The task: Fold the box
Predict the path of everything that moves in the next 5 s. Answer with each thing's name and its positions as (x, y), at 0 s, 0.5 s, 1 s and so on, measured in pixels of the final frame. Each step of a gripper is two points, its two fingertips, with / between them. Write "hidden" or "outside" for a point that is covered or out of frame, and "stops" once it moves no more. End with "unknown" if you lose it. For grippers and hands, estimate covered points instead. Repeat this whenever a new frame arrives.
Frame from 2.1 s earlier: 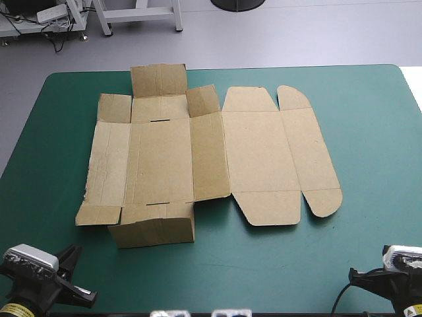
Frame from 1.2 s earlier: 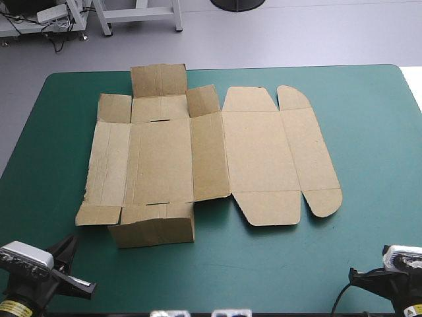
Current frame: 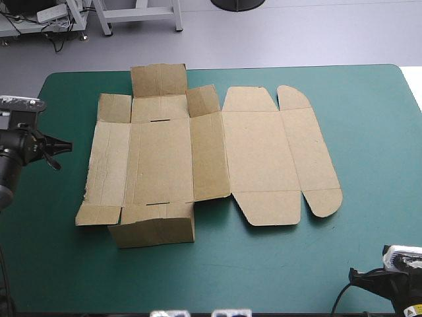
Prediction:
brown cardboard box: (204, 157) (204, 157) (204, 157) (204, 157) (204, 157) (206, 157) (213, 156) (223, 158) (239, 183) (240, 192) (236, 200)
left gripper: (32, 143)/(38, 144) (62, 181)/(61, 185) (72, 176)/(71, 182) (82, 178)/(79, 186) (92, 180)/(87, 190) (107, 181)/(98, 192) (132, 181)/(120, 188) (129, 179)/(124, 181) (135, 169)/(130, 168) (148, 152)/(143, 149) (165, 143)/(161, 139)

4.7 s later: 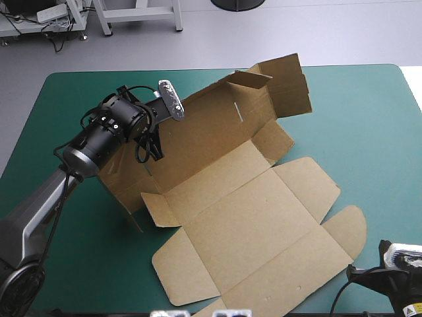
brown cardboard box: (234, 189) (238, 211) (249, 222) (246, 221) (244, 220) (244, 218) (243, 218) (242, 217) (239, 218) stops
left gripper: (152, 142)/(148, 138) (177, 144)/(174, 139) (201, 150)/(200, 145) (199, 151)/(198, 146) (197, 151)/(196, 146) stops
right gripper: (382, 240)/(389, 242) (382, 240)/(389, 241) (389, 229)/(397, 230) (384, 162)/(388, 165) (374, 108)/(376, 112) (351, 102)/(352, 107) (343, 114)/(344, 119) (340, 128)/(342, 133) (333, 144)/(335, 149) (323, 159)/(323, 164) (316, 169)/(317, 174)

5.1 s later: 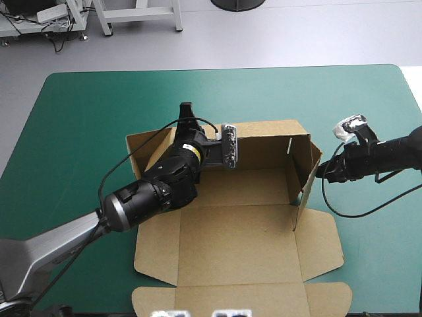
brown cardboard box: (237, 219) (238, 219) (238, 219) (237, 219) (240, 216) (241, 213) (241, 211) (242, 209) (246, 208) (251, 207) (264, 210)
left gripper: (196, 149)/(195, 144) (201, 149)/(201, 144) (203, 149)/(202, 144) (203, 149)/(202, 144) (202, 148)/(201, 143) (201, 147)/(200, 142) (199, 146)/(198, 141) (199, 145)/(198, 140) (207, 147)/(206, 141) (217, 149)/(216, 142) (246, 158)/(249, 140)
right gripper: (315, 171)/(316, 176) (313, 173)/(315, 178) (303, 181)/(305, 186) (297, 177)/(300, 182) (294, 166)/(296, 172) (293, 160)/(295, 166) (287, 155)/(289, 161) (283, 148)/(285, 155) (285, 137)/(290, 148) (287, 128)/(295, 142) (290, 129)/(297, 139)

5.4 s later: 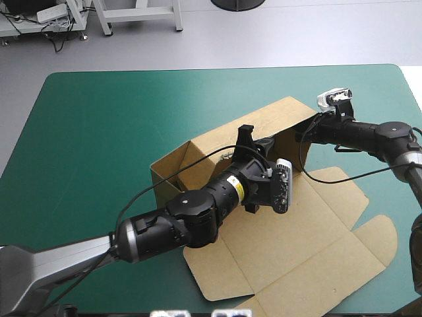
brown cardboard box: (274, 212) (270, 214) (269, 218) (269, 214) (266, 213) (263, 213) (263, 213) (263, 213) (263, 213) (263, 212) (250, 196)
left gripper: (267, 165)/(274, 138) (159, 100)/(162, 83) (82, 103)/(88, 108) (88, 133)/(87, 141) (87, 138)/(86, 146) (86, 143)/(86, 151) (86, 143)/(86, 151) (86, 143)/(86, 151) (86, 143)/(86, 151) (86, 143)/(86, 151) (87, 139)/(87, 146)
right gripper: (292, 130)/(299, 137) (294, 131)/(301, 136) (303, 131)/(310, 133) (303, 125)/(310, 127) (286, 126)/(293, 128) (268, 127)/(276, 128) (274, 115)/(285, 116) (283, 108)/(297, 108) (286, 133)/(300, 130) (281, 140)/(296, 135) (274, 127)/(286, 124)

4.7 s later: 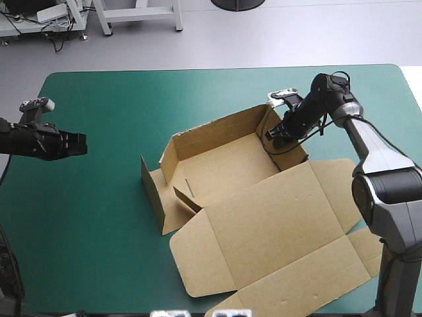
brown cardboard box: (263, 212) (241, 182) (256, 143) (255, 137) (257, 137) (255, 135) (250, 131) (245, 130) (238, 130) (232, 131) (209, 137)
left gripper: (86, 143)/(86, 151) (89, 135)/(89, 141) (96, 118)/(96, 124) (111, 104)/(112, 110) (121, 96)/(123, 102) (129, 91)/(130, 98) (134, 88)/(135, 96) (137, 87)/(139, 94) (138, 87)/(140, 94) (139, 87)/(140, 94) (132, 91)/(133, 97)
right gripper: (276, 147)/(290, 142) (274, 110)/(284, 108) (310, 68)/(318, 68) (317, 63)/(325, 62) (321, 62)/(328, 62) (319, 61)/(327, 60) (314, 58)/(322, 58) (308, 57)/(315, 57) (297, 59)/(305, 58) (287, 60)/(295, 59) (258, 71)/(266, 70)

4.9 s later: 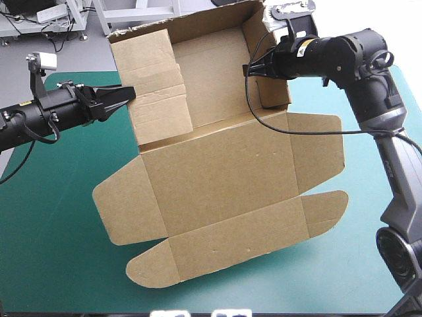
brown cardboard box: (211, 137) (200, 139) (188, 140) (186, 170) (192, 194) (197, 204) (201, 207) (204, 206) (206, 202) (204, 192) (201, 182)
left gripper: (134, 89)/(135, 96) (122, 98)/(123, 104) (111, 96)/(111, 102) (117, 106)/(106, 112) (132, 129)/(120, 131) (140, 141)/(128, 140) (143, 146)/(132, 144) (152, 147)/(135, 145) (157, 144)/(136, 142) (153, 135)/(134, 134) (150, 126)/(132, 126)
right gripper: (260, 70)/(268, 69) (244, 76)/(252, 75) (229, 79)/(237, 77) (236, 100)/(244, 98) (236, 123)/(244, 121) (238, 135)/(246, 132) (242, 141)/(250, 139) (239, 137)/(252, 134) (237, 131)/(252, 128) (239, 126)/(252, 123) (241, 120)/(252, 118)

